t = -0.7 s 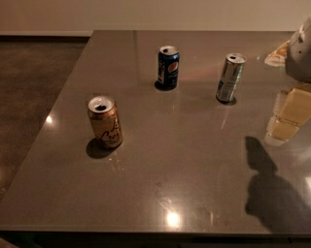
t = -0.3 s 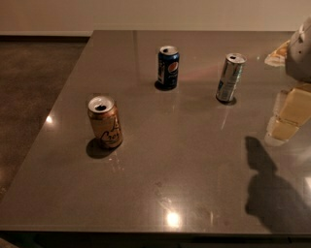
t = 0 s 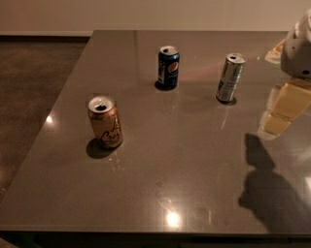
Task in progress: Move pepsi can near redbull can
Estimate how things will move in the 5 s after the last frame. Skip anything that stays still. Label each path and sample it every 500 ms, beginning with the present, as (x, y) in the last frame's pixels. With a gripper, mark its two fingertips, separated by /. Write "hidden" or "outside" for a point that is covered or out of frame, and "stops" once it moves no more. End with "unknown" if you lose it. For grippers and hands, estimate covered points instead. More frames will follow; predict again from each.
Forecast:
blue Pepsi can: (168, 67) (168, 67) (168, 67) (168, 67) (168, 67) (168, 67) (168, 67) (168, 67) (168, 67) (168, 67) (175, 65)
robot gripper: (265, 136)/(267, 58) (236, 113)/(259, 52) (211, 94)/(243, 46) (196, 84)/(227, 43) (180, 79)/(211, 42) (165, 76)/(196, 43) (157, 73)/(186, 44) (152, 71)/(179, 46) (150, 70)/(174, 47) (157, 66)/(167, 54) (164, 64)/(174, 52)

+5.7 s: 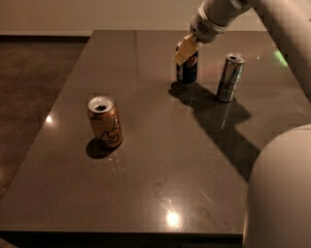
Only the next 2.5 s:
blue Pepsi can: (187, 62) (194, 65) (202, 68) (207, 70) (209, 72) (210, 71)
robot gripper: (177, 61)/(186, 50) (184, 64)/(193, 52) (191, 66)/(201, 54) (196, 67)/(206, 55) (200, 68)/(209, 56) (198, 70)/(216, 53)

